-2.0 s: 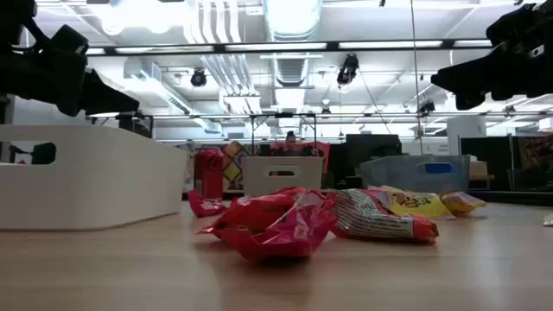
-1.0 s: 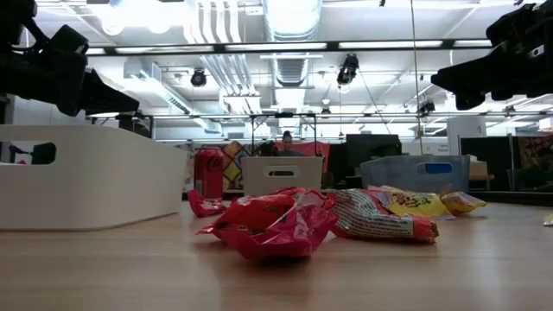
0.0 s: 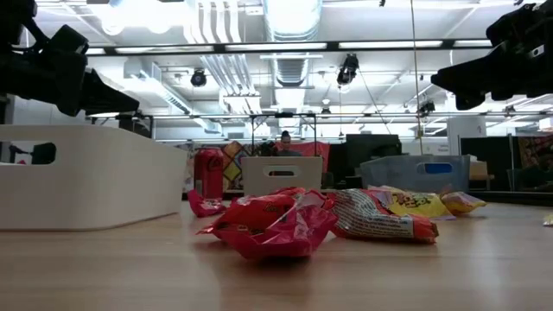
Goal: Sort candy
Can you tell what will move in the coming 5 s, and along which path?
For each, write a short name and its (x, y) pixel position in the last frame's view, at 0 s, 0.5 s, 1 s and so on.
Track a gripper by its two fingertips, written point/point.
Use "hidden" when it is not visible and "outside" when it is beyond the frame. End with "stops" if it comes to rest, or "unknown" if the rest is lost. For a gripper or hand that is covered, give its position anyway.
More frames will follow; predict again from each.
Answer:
robot's left gripper: (135, 107)/(137, 106) (138, 89)/(140, 82) (138, 67)/(140, 56) (138, 65)/(140, 55) (148, 28)/(145, 14) (168, 56)/(167, 45) (180, 50)/(181, 40) (189, 52)/(190, 43) stops
robot's right gripper: (438, 90)/(432, 93) (438, 91)/(432, 94) (436, 87)/(431, 94) (432, 79)/(428, 87) (426, 88)/(424, 95) (442, 116)/(442, 122) (464, 139)/(465, 143) (444, 155)/(446, 164) (422, 183)/(427, 188) (416, 215)/(421, 215) (416, 211)/(416, 211)

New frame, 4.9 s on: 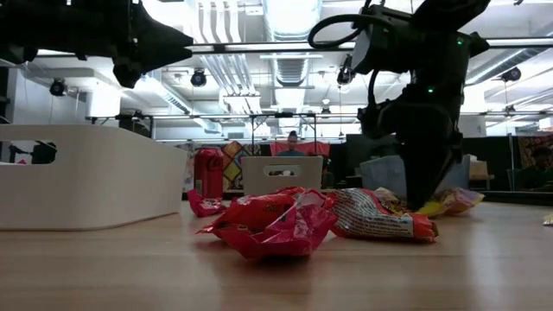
yellow candy bag: (412, 206) (377, 170) (342, 135) (309, 179) (321, 198) (321, 198) hidden hidden hidden (313, 152) (283, 107)
robot's right gripper: (415, 213)/(416, 213) (409, 180)/(409, 180) (373, 118)/(373, 118) (327, 77)/(327, 77) (339, 99)/(339, 99) (335, 151)/(330, 152) (325, 197)/(321, 193) (332, 216)/(330, 212) (332, 207)/(332, 207) (321, 144)/(321, 144) (281, 112)/(281, 112)

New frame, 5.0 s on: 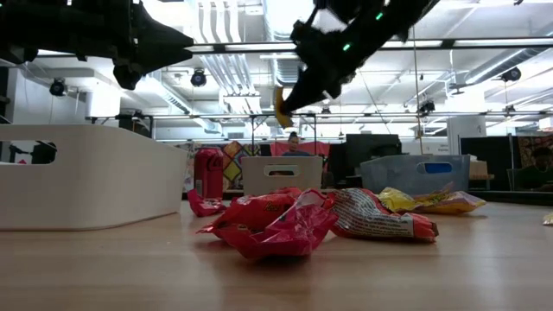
yellow candy bag: (283, 107) (279, 147) hidden hidden hidden hidden hidden hidden hidden hidden hidden
robot's left gripper: (191, 53)/(193, 44) (191, 53)/(193, 44) (191, 54)/(193, 45) (193, 57)/(195, 46) (202, 56)/(203, 47) outside outside outside outside outside outside
robot's right gripper: (281, 112)/(281, 112) (283, 151)/(284, 151) (280, 150)/(287, 148) (285, 107)/(290, 113) (333, 96)/(333, 105) (357, 84)/(353, 96) (357, 83)/(354, 95) (361, 80)/(357, 93) (369, 75)/(363, 89) (371, 72)/(365, 87) (374, 72)/(367, 87)

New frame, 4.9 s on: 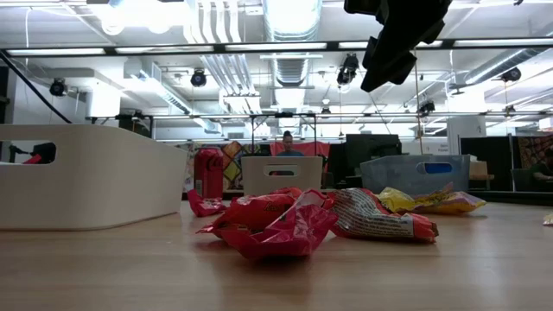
pinkish red candy bag: hidden hidden hidden hidden (129, 116) (130, 123) (132, 133) (131, 141) hidden hidden hidden
robot's left gripper: outside outside outside (104, 58)/(102, 57) (122, 111)/(120, 111) (132, 134)/(130, 134) (123, 139)/(120, 139) (121, 146)/(118, 146) (125, 154)/(118, 155) (133, 140)/(126, 140) (181, 50)/(176, 44)
robot's right gripper: (373, 72)/(367, 87) (375, 71)/(368, 86) (378, 75)/(370, 89) (390, 79)/(381, 93) (392, 80)/(384, 94) (389, 82)/(381, 96) (389, 83)/(381, 96) (390, 83)/(381, 96) (389, 83)/(381, 96) (389, 82)/(382, 96) (401, 90)/(398, 105)

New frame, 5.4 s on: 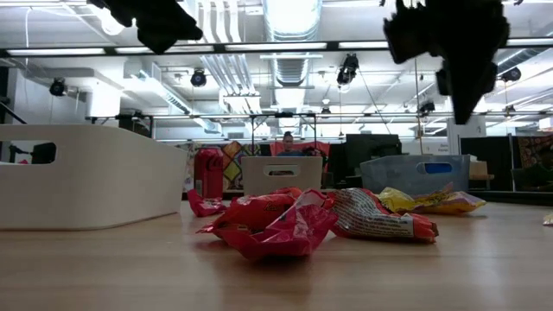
orange candy packet: hidden hidden hidden hidden hidden hidden hidden hidden (380, 97) (401, 131) (413, 156)
flat yellow candy packet: (550, 220) (550, 220) (550, 220) (550, 220) (550, 220) (549, 220) (545, 219) (539, 218) (533, 216) stops
robot's left gripper: (201, 34)/(196, 27) (206, 31)/(202, 24) (209, 39)/(206, 34) (209, 39)/(206, 34) (209, 40)/(206, 34) (209, 40)/(206, 34) (209, 40)/(206, 34) (209, 40)/(207, 34) (220, 50)/(217, 44) (227, 28)/(225, 21) (230, 36)/(229, 29)
robot's right gripper: (470, 111)/(470, 123) (522, 119)/(526, 126) (537, 142)/(531, 145) outside outside outside outside outside (395, 78)/(395, 78) (414, 133)/(414, 133) (418, 146)/(418, 146)

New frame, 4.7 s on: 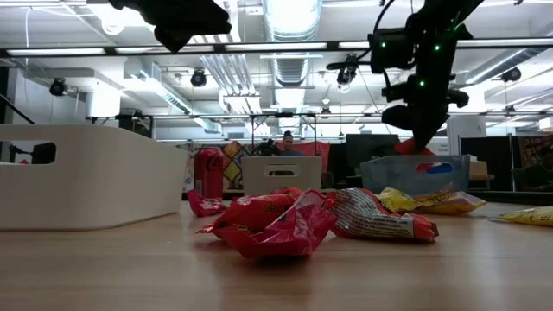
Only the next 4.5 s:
robot's left gripper: (229, 29)/(227, 22) (231, 37)/(229, 30) (230, 39)/(230, 31) (236, 45)/(238, 38) (240, 107)/(242, 106) (247, 152)/(251, 152) (243, 179)/(257, 182) (241, 191)/(259, 196) (241, 199)/(258, 205) (245, 206)/(250, 208)
robot's right gripper: (419, 147)/(419, 147) (415, 147)/(416, 146) (406, 143)/(412, 142) (387, 102)/(392, 105) (384, 96)/(386, 99) stops

